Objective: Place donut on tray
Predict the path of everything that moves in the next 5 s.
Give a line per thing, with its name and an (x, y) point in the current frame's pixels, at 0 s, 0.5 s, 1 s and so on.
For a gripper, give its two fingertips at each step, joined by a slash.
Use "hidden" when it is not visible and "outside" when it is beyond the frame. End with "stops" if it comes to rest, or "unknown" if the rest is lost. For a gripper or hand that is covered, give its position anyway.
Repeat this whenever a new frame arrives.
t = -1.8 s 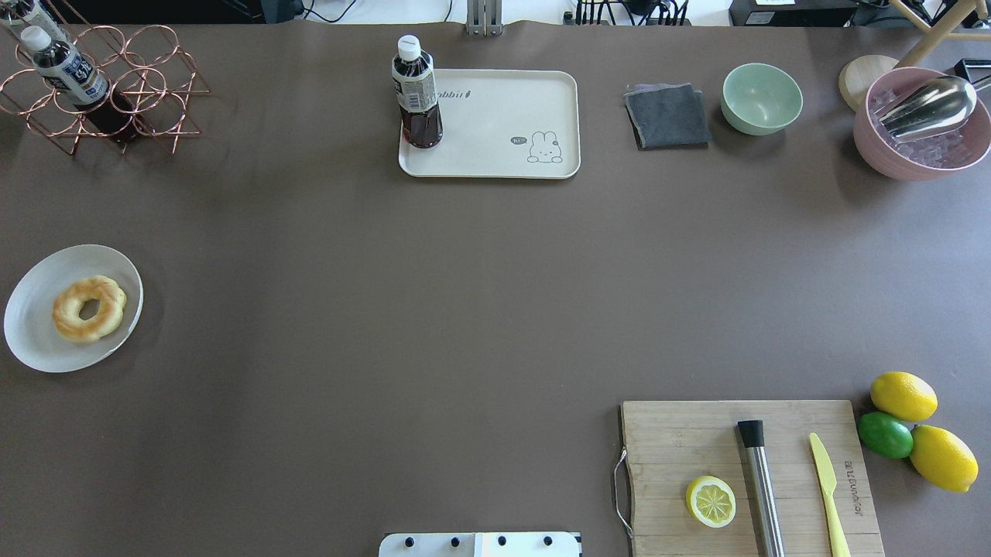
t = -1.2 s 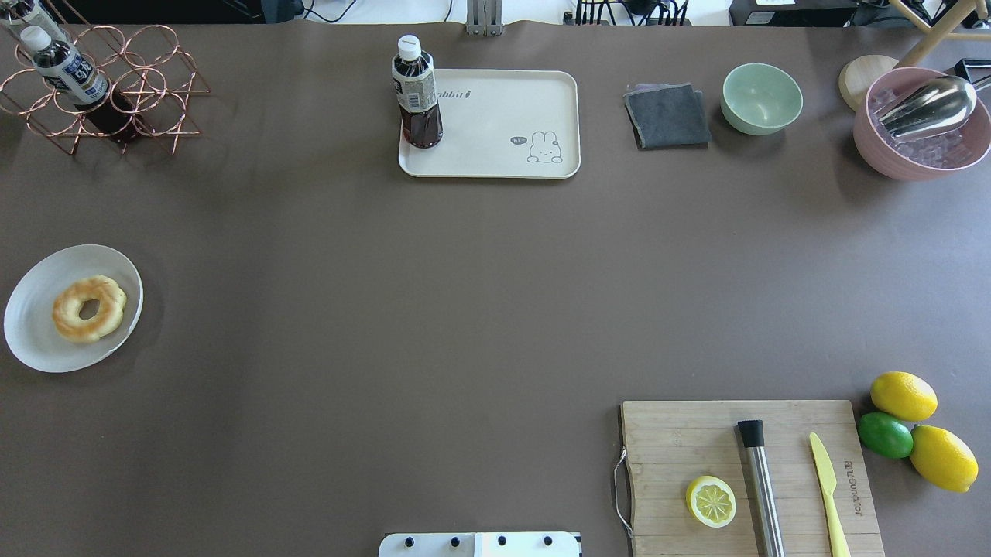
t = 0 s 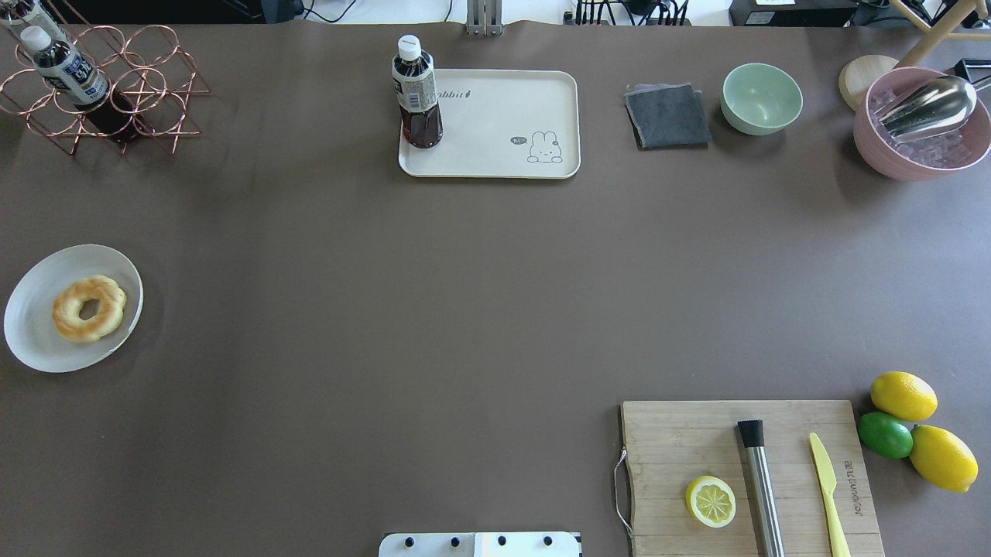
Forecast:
robot's left gripper: outside outside outside outside outside outside outside/(3, 262) outside/(20, 280) (10, 292)/(28, 297) (19, 295)/(25, 297) (21, 296)/(22, 296)

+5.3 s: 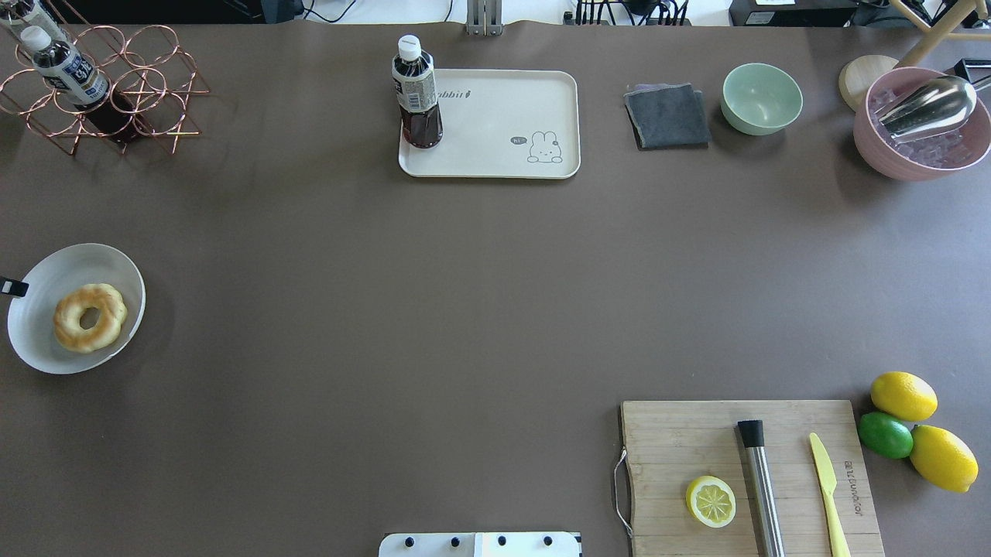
white plate: (76, 308) (134, 281) (193, 255) (254, 229) (392, 249) (488, 282) (520, 298) (530, 305) (538, 312) (539, 316) (540, 322)
golden donut: (90, 317) (147, 290) (204, 263) (263, 237) (398, 255) (492, 287) (523, 303) (533, 310) (540, 316) (541, 321) (542, 326)
robot's left gripper: (24, 293)/(25, 293) (49, 269)/(49, 269) (99, 239)/(100, 239) (220, 224)/(221, 224) (342, 247)/(344, 247) (421, 278)/(423, 278) (458, 294)/(460, 294) (461, 297)/(462, 297) (463, 303)/(464, 303) (465, 308)/(466, 308) (466, 311)/(467, 311)
robot's right gripper: outside (981, 226)/outside (896, 201)/(946, 213) (770, 183)/(819, 204) (644, 186)/(700, 215) (583, 212)/(641, 240) (576, 240)/(625, 260) (598, 271)/(629, 280) (602, 287)/(631, 294) (590, 302)/(613, 307) (598, 306)/(618, 309)

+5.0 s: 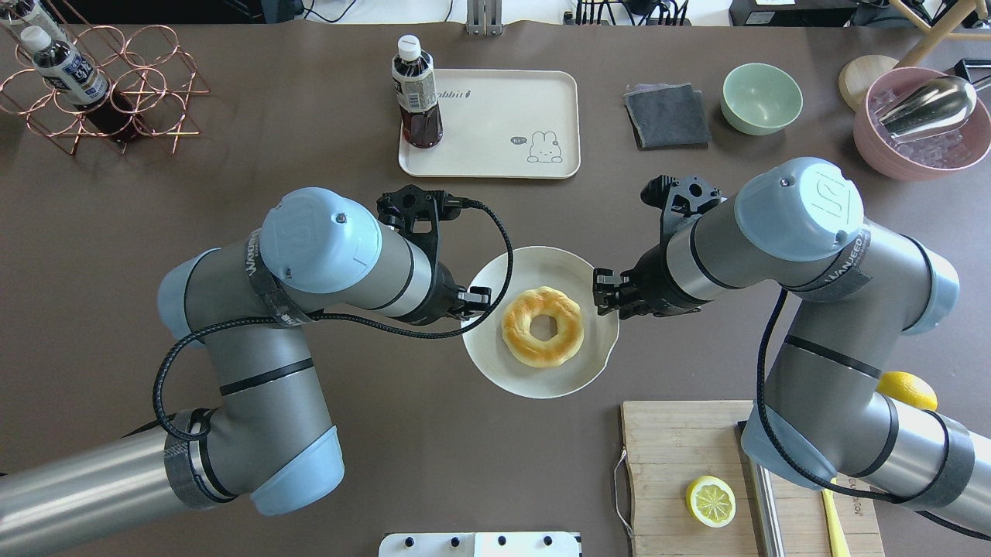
white plate: (540, 322) (540, 322) (539, 312) (541, 288) (548, 233) (533, 183) (517, 133) (504, 99) (502, 109) stops
golden donut: (542, 326) (542, 326) (540, 319) (541, 294) (546, 233) (532, 183) (516, 134) (504, 100) (501, 111) stops
robot's left gripper: (466, 311)/(467, 311) (465, 312)/(467, 312) (465, 313)/(469, 314) (421, 292)/(476, 293) (310, 245)/(367, 253) (235, 235)/(288, 249) (226, 236)/(279, 250) (226, 236)/(279, 250) (224, 233)/(277, 247) (135, 193)/(184, 213) outside/(3, 168)
robot's right gripper: (597, 306)/(618, 309) (608, 306)/(611, 307) (608, 303)/(611, 304) (608, 302)/(610, 302) (613, 255)/(616, 256) (595, 166)/(597, 167) (559, 127)/(560, 129) (537, 142)/(538, 143) (528, 133)/(547, 152) (560, 116)/(604, 147) (708, 130)/(765, 144)

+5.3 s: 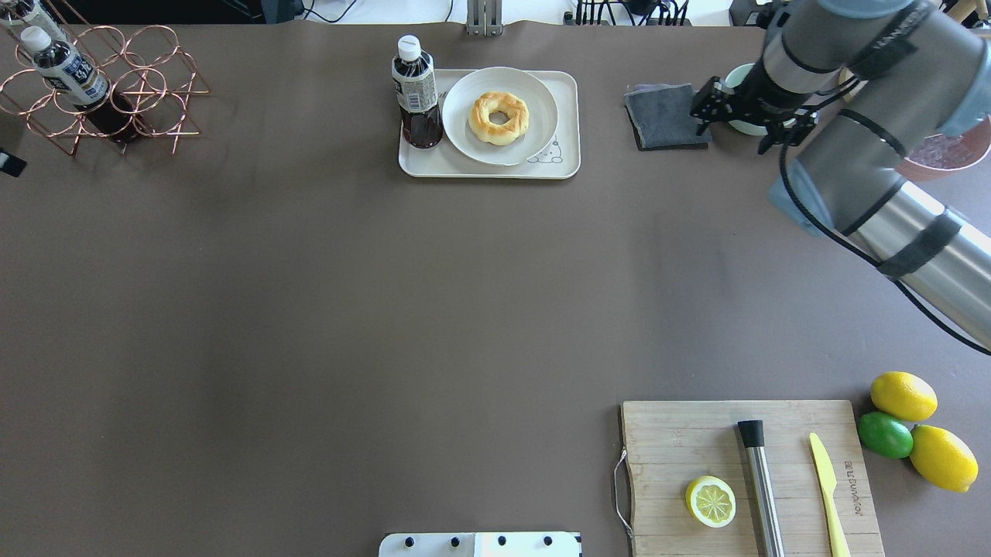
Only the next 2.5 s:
robot's right gripper: (817, 145)/(882, 148) outside outside outside stops

